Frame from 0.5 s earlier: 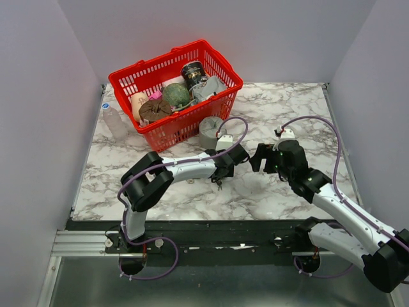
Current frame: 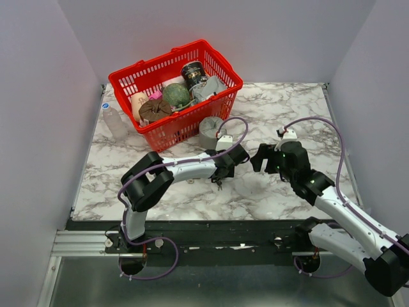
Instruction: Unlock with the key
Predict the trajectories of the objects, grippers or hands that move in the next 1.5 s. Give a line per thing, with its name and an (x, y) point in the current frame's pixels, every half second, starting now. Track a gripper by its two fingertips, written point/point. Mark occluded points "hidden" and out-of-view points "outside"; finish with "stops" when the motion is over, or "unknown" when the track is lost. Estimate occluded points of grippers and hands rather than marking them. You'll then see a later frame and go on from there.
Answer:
robot's left gripper: (214, 171)/(226, 172) (210, 169)/(230, 172) (198, 152)/(219, 155) (153, 123)/(176, 121)
robot's right gripper: (252, 159)/(270, 158) (253, 157)/(272, 156) (261, 153)/(279, 156) (269, 147)/(288, 149)

